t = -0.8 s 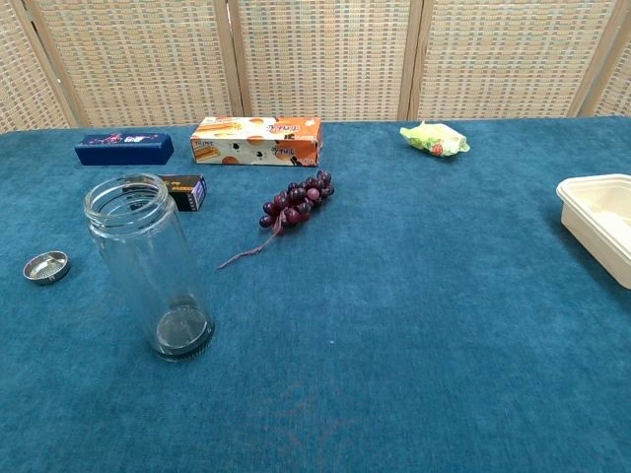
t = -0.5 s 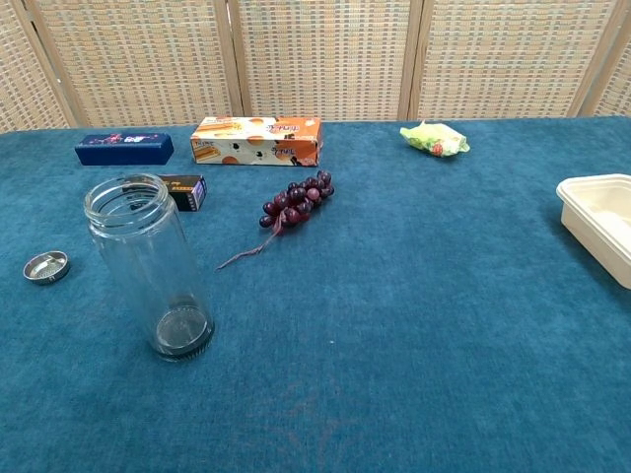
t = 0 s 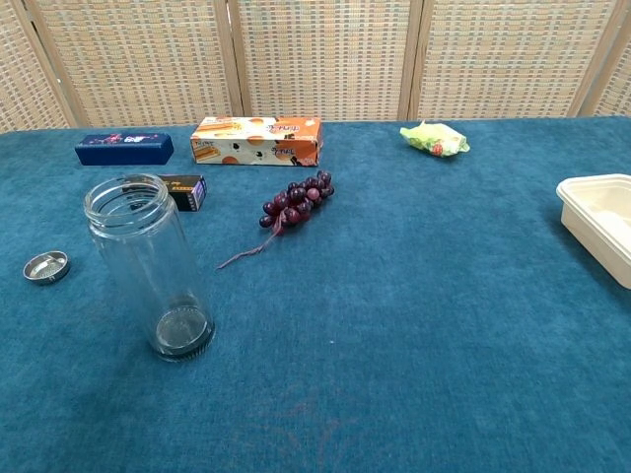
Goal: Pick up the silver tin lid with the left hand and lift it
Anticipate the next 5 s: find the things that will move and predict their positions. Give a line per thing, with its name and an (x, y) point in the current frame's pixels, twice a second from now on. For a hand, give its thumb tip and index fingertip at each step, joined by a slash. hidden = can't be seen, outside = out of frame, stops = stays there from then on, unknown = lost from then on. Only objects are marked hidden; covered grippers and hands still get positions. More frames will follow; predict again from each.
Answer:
silver tin lid: (46, 267) (46, 267) (46, 267) (46, 267) (48, 265) (41, 243) (38, 178) (71, 144) (104, 166) (120, 196) (127, 208)
black and silver robot hand: outside (0, 246)/(7, 226) (22, 255)/(27, 240) (39, 258)/(43, 252) (45, 256)/(48, 254) (35, 233)/(38, 231) (31, 163)/(35, 161) (65, 122)/(70, 123) (96, 142)/(102, 145) (109, 172)/(136, 157) (113, 181)/(171, 142)

